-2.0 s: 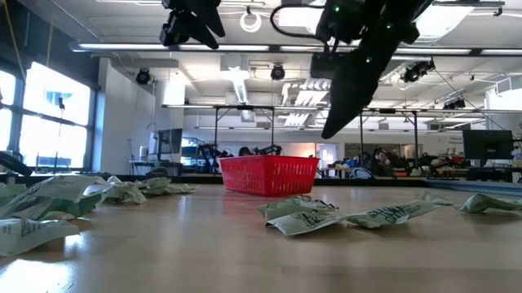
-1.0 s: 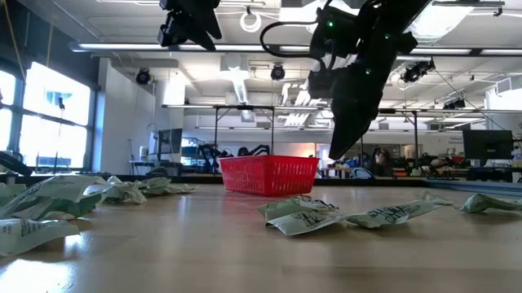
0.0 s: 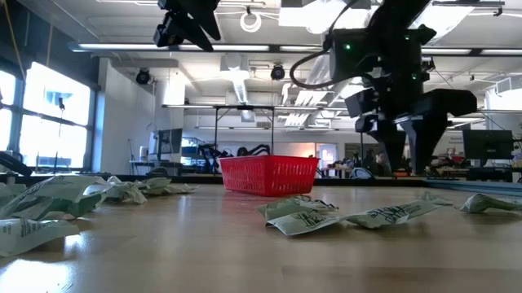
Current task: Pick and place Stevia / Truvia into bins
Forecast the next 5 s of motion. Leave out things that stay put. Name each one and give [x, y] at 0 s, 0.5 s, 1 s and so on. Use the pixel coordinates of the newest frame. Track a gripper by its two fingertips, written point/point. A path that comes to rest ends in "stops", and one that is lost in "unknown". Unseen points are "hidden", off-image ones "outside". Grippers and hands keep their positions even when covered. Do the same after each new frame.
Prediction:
small green sweetener packet: [155, 183] [155, 183] [155, 183] [155, 183] [155, 183] [155, 183] [155, 183] [155, 183] [155, 183] [155, 183] [162, 171]
robot's left gripper: [212, 52]/[219, 40] [213, 54]/[220, 43] [213, 54]/[220, 43] [200, 61]/[207, 51] [162, 64]/[167, 58] [160, 65]/[166, 59] [175, 71]/[180, 65] [145, 157]/[154, 153] [148, 178]/[159, 176] [152, 191]/[163, 189] [160, 187]/[160, 187]
robot's right gripper: [418, 174]/[397, 174] [440, 195]/[411, 194] [456, 214]/[433, 209] [366, 165]/[366, 165] [270, 125]/[271, 127] [337, 131]/[330, 132] [483, 163]/[473, 166] [479, 166]/[476, 167] [454, 165]/[458, 166] [448, 165]/[454, 166] [445, 165]/[451, 166]

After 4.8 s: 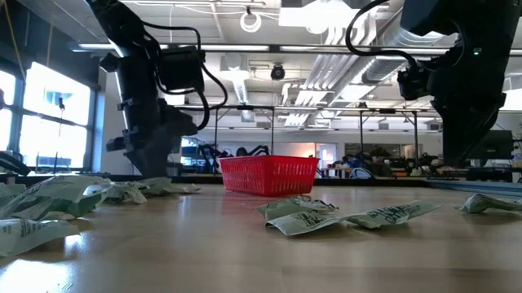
small green sweetener packet: [155, 182] [186, 151] [250, 116] hidden hidden hidden hidden hidden hidden hidden hidden
robot's left gripper: [158, 189]/[160, 189] [190, 138]/[190, 138] [257, 133]/[258, 132] [208, 126]/[222, 124] [171, 172]/[186, 171] [182, 189]/[197, 188] [188, 179]/[189, 179] [262, 113]/[263, 112] [231, 105]/[247, 92] [185, 95]/[197, 91] [189, 94]/[199, 90]
robot's right gripper: [447, 165]/[453, 166] [437, 163]/[445, 163] [430, 161]/[438, 162] [430, 161]/[437, 162] [424, 161]/[432, 161] [425, 161]/[434, 162] [426, 161]/[434, 162] [441, 165]/[448, 165] [498, 172]/[486, 170] [501, 177]/[495, 177] [509, 210]/[516, 202]

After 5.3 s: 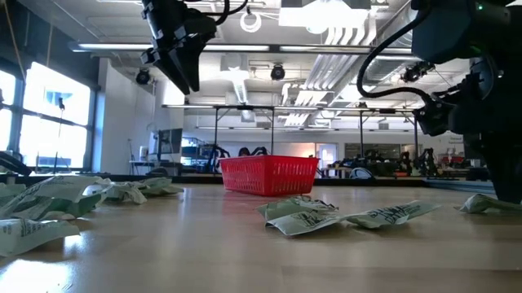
small green sweetener packet: [514, 204] [349, 117] hidden hidden hidden hidden hidden hidden hidden hidden hidden
pale green sweetener packet: [121, 186] [121, 186] [121, 186] [126, 186] [134, 185] [150, 181] [155, 181] [154, 182] [154, 182] [163, 184] [180, 189]
robot's left gripper: [189, 93]/[198, 91] [157, 90]/[164, 89] [121, 125]/[132, 121] [138, 153]/[149, 149] [124, 193]/[134, 193] [146, 186]/[147, 187] [235, 112]/[235, 112] [206, 136]/[217, 130] [167, 161]/[167, 157] [144, 186]/[142, 185] [179, 176]/[179, 176]
robot's right gripper: [511, 211]/[515, 208] [343, 121]/[344, 121] [278, 112]/[286, 118] [336, 104]/[350, 104] [351, 123]/[367, 122] [350, 123]/[366, 121] [369, 117]/[384, 112] [381, 111]/[395, 105] [373, 125]/[385, 121] stops

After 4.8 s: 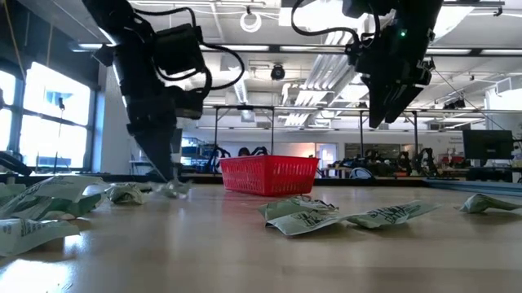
pale green sweetener packet: [176, 187] [186, 191] [188, 191] [196, 188] hidden hidden hidden hidden hidden hidden hidden
crumpled green sweetener packet: [489, 203] [489, 203] [489, 203] [489, 203] [489, 203] [489, 203] [489, 203] [468, 192] [363, 134] [300, 109] hidden
robot's left gripper: [171, 179]/[171, 179] [181, 175]/[180, 175] [190, 178]/[179, 179] [196, 192]/[192, 194] [218, 126]/[218, 125] [261, 135]/[269, 126] [204, 111]/[211, 106] [172, 109]/[176, 107] [102, 146]/[108, 146] [132, 157]/[139, 152] [146, 184]/[145, 186]
robot's right gripper: [374, 127]/[388, 123] [376, 127]/[389, 123] [383, 129]/[397, 124] [383, 129]/[398, 124] [404, 132]/[415, 127] [502, 151]/[470, 144] outside/[472, 189] [488, 227]/[453, 217] [368, 156]/[368, 156] [284, 120]/[286, 125] [323, 112]/[323, 114]

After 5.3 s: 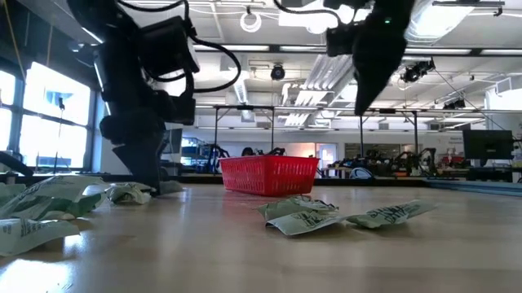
pale green sweetener packet: [166, 188] [209, 146] hidden hidden hidden hidden hidden hidden hidden hidden hidden
printed green Stevia packet: [391, 214] [391, 214] [391, 214] [391, 214] [384, 213] [334, 158] hidden hidden hidden hidden hidden
small green sweetener packet: [139, 187] [139, 187] [139, 187] [139, 187] [139, 187] [139, 187] [139, 187] [139, 187] [139, 186] [200, 132] hidden
robot's left gripper: [157, 201]/[155, 204] [201, 153]/[201, 153] [230, 136]/[234, 133] [137, 133]/[136, 130] [117, 142]/[114, 141] [117, 141]/[111, 143] [120, 169]/[118, 168] [139, 166]/[125, 166] [141, 196]/[113, 202] [194, 149]/[193, 150] [252, 127]/[250, 126]
robot's right gripper: [357, 115]/[357, 117] [402, 119]/[410, 122] [395, 120]/[389, 132] [427, 132]/[380, 158] [417, 222]/[380, 217] [348, 186]/[348, 186] [283, 129]/[289, 133] [312, 112]/[321, 120] [333, 124]/[343, 128] [372, 109]/[377, 105] [383, 87]/[389, 87]

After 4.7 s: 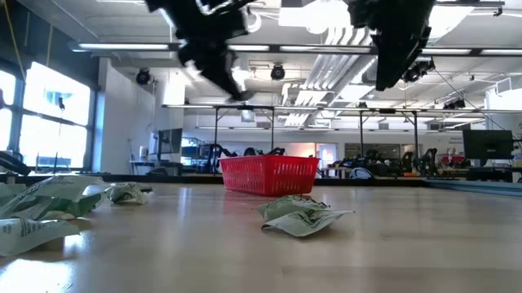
crumpled green sweetener packet: [300, 204] [300, 204] [300, 204] [300, 204] [301, 205] [301, 177] [299, 131] hidden hidden hidden hidden
crumpled green sweetener packet: [125, 194] [125, 194] [125, 194] [125, 194] [125, 194] [125, 194] [125, 194] [125, 194] [125, 193] [109, 185] [85, 174]
robot's left gripper: [241, 102]/[241, 102] [225, 124]/[222, 123] [131, 109]/[131, 104] [114, 104]/[105, 99] [116, 102]/[104, 100] [116, 102]/[104, 100] [114, 106]/[102, 106] [104, 145]/[84, 141] [124, 168]/[106, 159] [123, 202]/[115, 202] [137, 150]/[137, 150]
robot's right gripper: [380, 91]/[388, 89] [377, 82]/[381, 86] [319, 137]/[313, 149] [287, 144]/[321, 162] [292, 193]/[330, 197] [320, 221]/[339, 213] [309, 123]/[312, 124] [258, 121]/[277, 131] [312, 118]/[339, 124] [352, 121]/[371, 119] [360, 121]/[375, 115]

